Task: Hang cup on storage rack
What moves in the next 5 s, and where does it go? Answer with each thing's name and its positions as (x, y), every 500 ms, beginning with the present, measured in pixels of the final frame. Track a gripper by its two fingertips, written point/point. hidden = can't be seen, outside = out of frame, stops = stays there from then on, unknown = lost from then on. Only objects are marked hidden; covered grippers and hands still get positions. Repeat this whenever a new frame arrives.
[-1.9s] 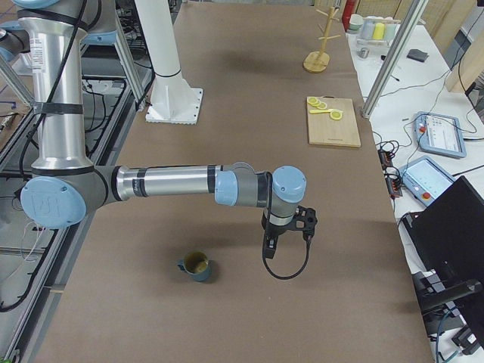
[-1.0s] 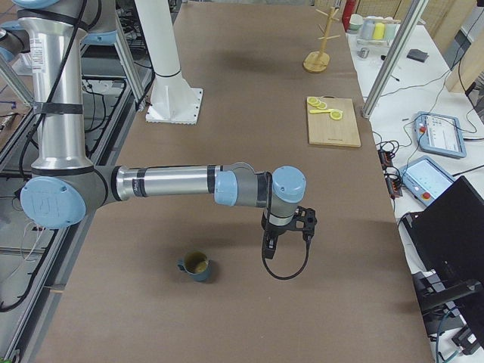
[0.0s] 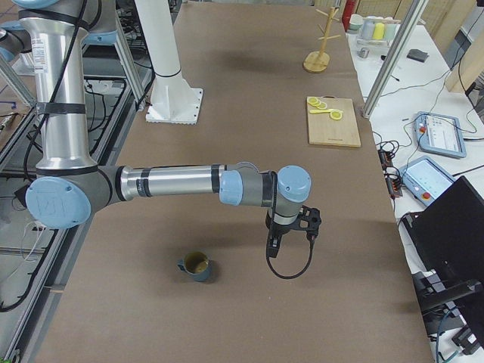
robot's right gripper: (275, 227)/(270, 252) (276, 223)/(273, 249) (276, 220)/(273, 245) (269, 222)/(267, 247) (232, 230)/(231, 257) (205, 243)/(205, 270) (200, 254)/(199, 281) (197, 259)/(196, 287) stops

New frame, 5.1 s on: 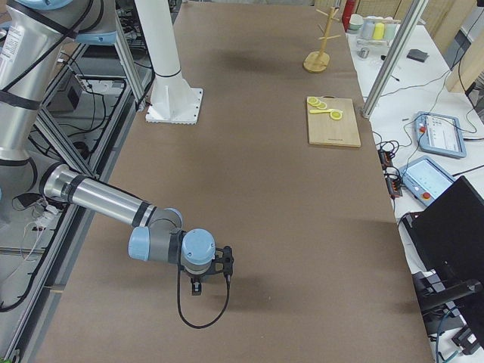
dark blue cup: (197, 266) hidden hidden hidden hidden hidden (296, 143) (286, 126) (276, 109) (272, 105) (270, 105)
robot's right gripper: (197, 261)/(196, 287) (198, 270)/(198, 279) (207, 268)/(207, 269) (232, 257)/(232, 259) (276, 229)/(276, 230) (300, 186)/(300, 187) (298, 135)/(298, 136) (283, 113)/(283, 113) (272, 105)/(272, 105) (266, 98)/(265, 98) (264, 99)/(264, 100)

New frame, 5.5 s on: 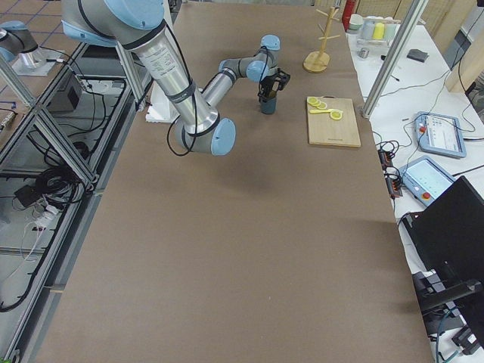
robot's left gripper: outside outside outside/(281, 2) (279, 10)/(278, 15) (282, 29)/(279, 35) (281, 55)/(274, 61) (270, 71)/(261, 76) (268, 85)/(257, 89) (265, 91)/(255, 95) (265, 95)/(256, 98) (264, 96)/(258, 98)
robot's right gripper: (265, 102)/(264, 102) (270, 97)/(265, 104) (281, 98)/(273, 111) (288, 105)/(279, 119) (291, 115)/(282, 129) (292, 118)/(284, 132) stops

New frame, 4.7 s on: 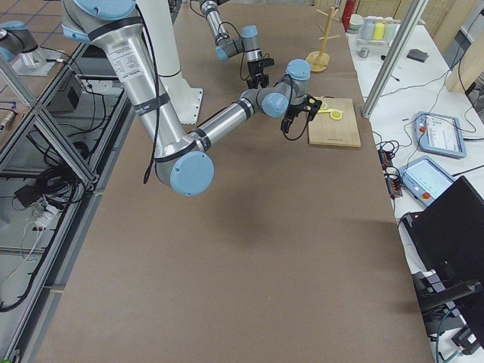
dark blue cup: hidden hidden hidden (292, 73) (304, 62) (316, 50) (331, 35) (341, 25) (343, 22) stops
robot's left gripper: (264, 95)/(256, 98) (264, 96)/(261, 98) (274, 89)/(271, 90) (288, 70)/(286, 71) (298, 56)/(297, 56) (306, 50)/(307, 49) (322, 38)/(324, 36) (334, 27)/(335, 24) (338, 23)/(340, 19) stops
robot's right gripper: (295, 117)/(286, 132) (295, 118)/(286, 133) (295, 118)/(286, 132) (296, 122)/(289, 139) (296, 148)/(293, 168) (292, 177)/(293, 198) (287, 190)/(290, 212) stops

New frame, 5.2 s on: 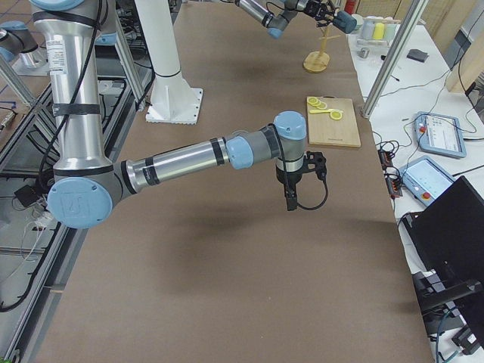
dark blue cup: (344, 23) (342, 22) (340, 22) (338, 22) (334, 23) stops
robot's left gripper: (338, 24)/(340, 20) (337, 23)/(339, 19) (333, 22)/(335, 19) (330, 23)/(332, 20) (327, 23)/(329, 19) (325, 24)/(327, 20) (324, 25)/(326, 21) (319, 29)/(327, 15) (311, 22)/(320, 6) (302, 4)/outside outside
robot's right gripper: (287, 187)/(291, 209) (287, 187)/(291, 209) (287, 187)/(291, 209) (287, 187)/(291, 209) (287, 187)/(291, 209) (287, 187)/(291, 209) (287, 187)/(291, 209) (287, 188)/(291, 209) (286, 188)/(290, 210) (286, 190)/(289, 211) (283, 197)/(285, 219)

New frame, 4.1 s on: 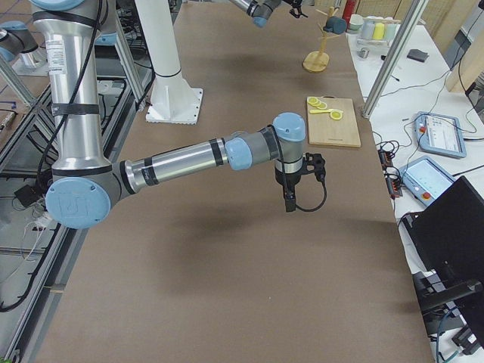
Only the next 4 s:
robot's left gripper: (309, 19)/(318, 2) outside outside outside outside outside outside outside outside
robot's right gripper: (286, 189)/(289, 210) (285, 191)/(288, 213) (282, 198)/(285, 220) (283, 205)/(285, 228) (283, 224)/(285, 249) (281, 231)/(280, 256) (281, 230)/(278, 256) (280, 230)/(277, 256) (276, 229)/(273, 256)

